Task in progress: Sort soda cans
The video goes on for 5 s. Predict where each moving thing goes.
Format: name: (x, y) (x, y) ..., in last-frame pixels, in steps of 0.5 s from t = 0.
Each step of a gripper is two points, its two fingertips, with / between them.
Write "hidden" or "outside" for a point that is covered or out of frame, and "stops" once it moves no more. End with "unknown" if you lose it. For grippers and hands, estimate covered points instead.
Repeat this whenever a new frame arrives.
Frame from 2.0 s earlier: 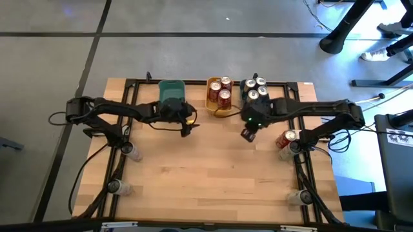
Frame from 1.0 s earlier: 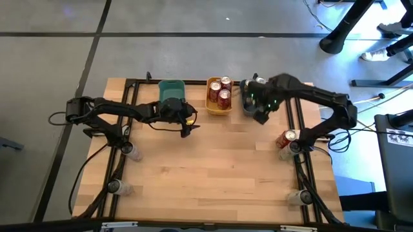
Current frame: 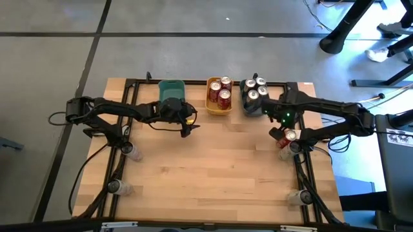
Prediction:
red soda can: (285, 139) (285, 139) (285, 139) (253, 125) (221, 131) (219, 119) (217, 106) (214, 100) (212, 102) stops
robot's left gripper: (198, 113)/(200, 126) (198, 113)/(200, 126) (198, 113)/(200, 126) (200, 113)/(202, 126) (204, 112)/(206, 126) (206, 121)/(208, 134) (199, 119)/(202, 132) stops
robot's right gripper: (280, 136)/(290, 126) (288, 143)/(297, 133) (287, 141)/(293, 133) (259, 129)/(265, 121) (229, 134)/(232, 125) (216, 129)/(219, 120) (212, 117)/(216, 106) (211, 99)/(217, 90) (211, 103)/(217, 93) stops

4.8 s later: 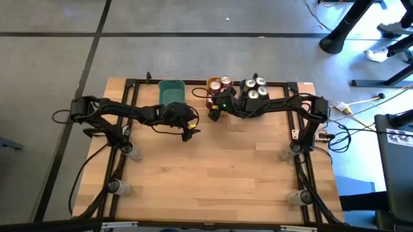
robot's left gripper: (198, 118)/(200, 131) (198, 118)/(200, 131) (198, 118)/(200, 131) (198, 119)/(201, 131) (190, 122)/(190, 136) (158, 122)/(161, 135) (133, 133)/(137, 146) (128, 138)/(132, 152) (125, 141)/(128, 156) (127, 144)/(130, 158) (128, 145)/(131, 155)
robot's right gripper: (209, 105)/(217, 95) (212, 103)/(220, 92) (213, 115)/(219, 103) (226, 147)/(227, 132) (221, 137)/(225, 123) (218, 126)/(224, 113) (215, 136)/(219, 123) stops

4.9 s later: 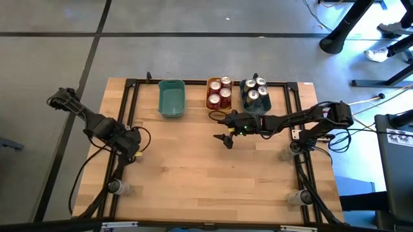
translucent bottle with black cap: (132, 151) (149, 137) (164, 120) (171, 96) (174, 88) stops
robot's left gripper: (128, 146)/(130, 155) (139, 137)/(142, 146) (157, 113)/(159, 123) (162, 91)/(165, 100) (165, 83)/(169, 91) (169, 83)/(173, 90) (172, 79)/(177, 89) (165, 76)/(171, 87) (166, 77)/(172, 89) (164, 111)/(168, 125) (151, 149)/(150, 165)

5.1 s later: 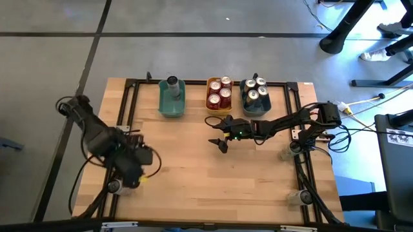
translucent bottle with black cap: (120, 188) (120, 188) (120, 188) (120, 188) (120, 188) (123, 189) (134, 179) (154, 152) (164, 129) (165, 114) (166, 98)
robot's left gripper: (147, 155)/(146, 172) (129, 179)/(131, 196) (115, 181)/(119, 197) (109, 178)/(114, 193) (112, 178)/(116, 193) (116, 184)/(119, 196) (130, 177)/(133, 189) (151, 147)/(154, 158) (163, 106)/(168, 115) (156, 87)/(163, 95) (159, 86)/(165, 94)
robot's right gripper: (209, 140)/(213, 128) (209, 140)/(213, 127) (209, 140)/(213, 128) (209, 140)/(213, 128) (209, 142)/(213, 129) (209, 142)/(213, 130) (209, 143)/(212, 131) (209, 143)/(213, 130) (207, 137)/(211, 123) (207, 132)/(211, 118) (208, 132)/(211, 118)

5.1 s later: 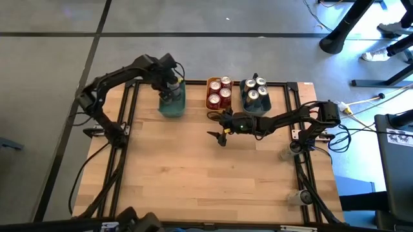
robot's left gripper: (159, 87)/(165, 94) (161, 87)/(166, 95) (159, 86)/(165, 95) (159, 85)/(165, 94) (160, 80)/(166, 89) (162, 77)/(169, 87) (172, 101)/(176, 113) (183, 112)/(185, 125) stops
robot's right gripper: (207, 132)/(211, 118) (208, 132)/(212, 119) (208, 132)/(212, 119) (208, 132)/(212, 119) (208, 132)/(212, 119) (208, 132)/(212, 119) (214, 131)/(218, 118) (247, 127)/(254, 114) (275, 140)/(283, 128) (282, 147)/(289, 134) (289, 154)/(293, 139)

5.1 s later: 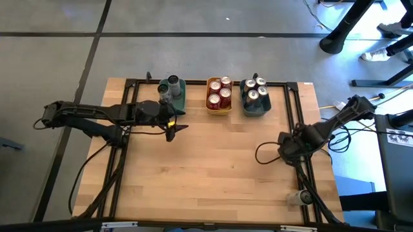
translucent bottle with black cap: (289, 151) (289, 151) (268, 149) (238, 142) (220, 138) (211, 128) (204, 115) (196, 104) (183, 95) (179, 98) (179, 100)
robot's left gripper: (186, 114)/(188, 126) (186, 114)/(188, 126) (185, 114)/(188, 126) (198, 122)/(200, 134) (202, 128)/(204, 140) (203, 129)/(205, 141) (184, 123)/(186, 135) (164, 111)/(168, 122) stops
robot's right gripper: (290, 155)/(295, 140) (292, 155)/(297, 144) (273, 153)/(278, 145) (239, 146)/(243, 136) (223, 140)/(226, 130) (210, 136)/(214, 126) (202, 124)/(206, 113) (191, 102)/(196, 92) (178, 90)/(183, 81) (176, 95)/(180, 86) (176, 97)/(181, 88)

